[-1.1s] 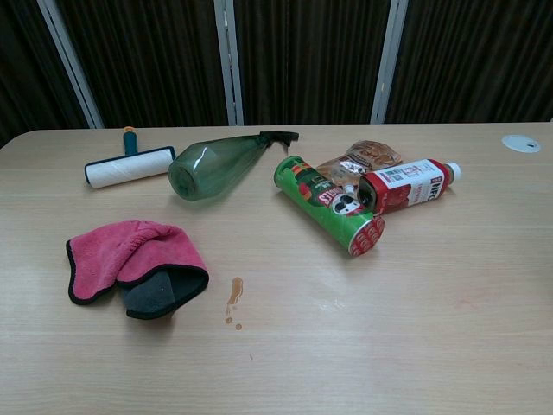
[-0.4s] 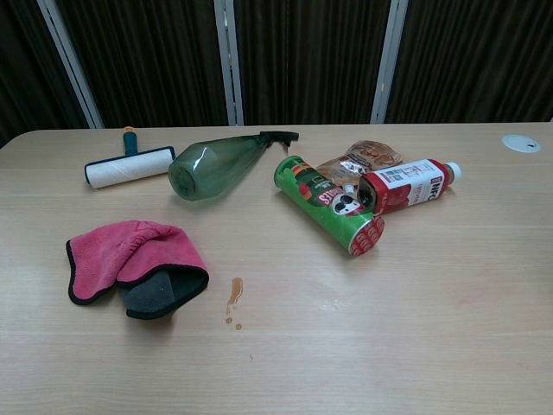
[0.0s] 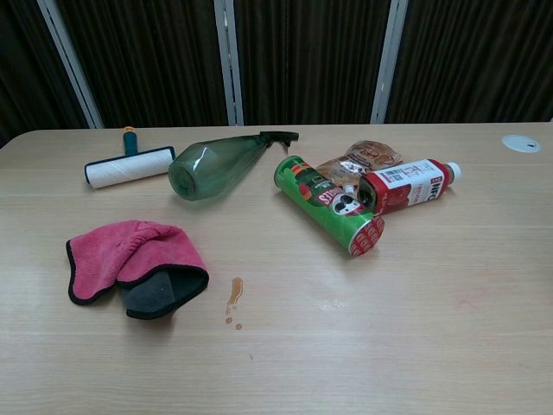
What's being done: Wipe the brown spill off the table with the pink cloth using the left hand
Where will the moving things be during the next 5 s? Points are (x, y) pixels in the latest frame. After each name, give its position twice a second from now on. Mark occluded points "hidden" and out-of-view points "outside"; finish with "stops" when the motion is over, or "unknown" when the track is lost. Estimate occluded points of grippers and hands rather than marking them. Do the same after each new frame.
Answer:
pink cloth with dark backing: (138, 266) (138, 266) (138, 267) (143, 266) (182, 246) (269, 240) (278, 291) (221, 282) (166, 261) (215, 290) (236, 300)
robot's left hand: outside (45, 227) (121, 237) (127, 259) (167, 203) (257, 185) (269, 277) (205, 259) (119, 231) (201, 268) (270, 304)

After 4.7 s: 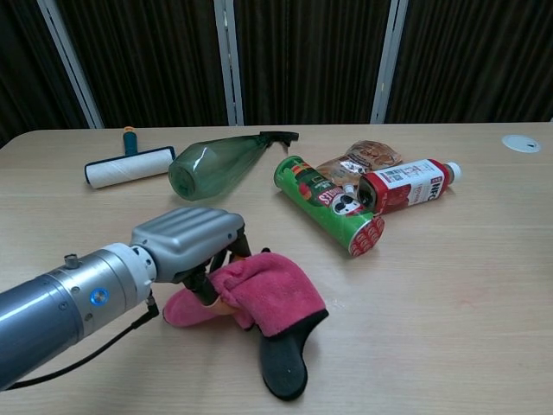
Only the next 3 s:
pink cloth with dark backing: (257, 311) (222, 292) (162, 243) (105, 187) (108, 222) (110, 260) (110, 260)
robot's left hand: (241, 284) (249, 296) (131, 229) (98, 159) (86, 145) (30, 147) outside

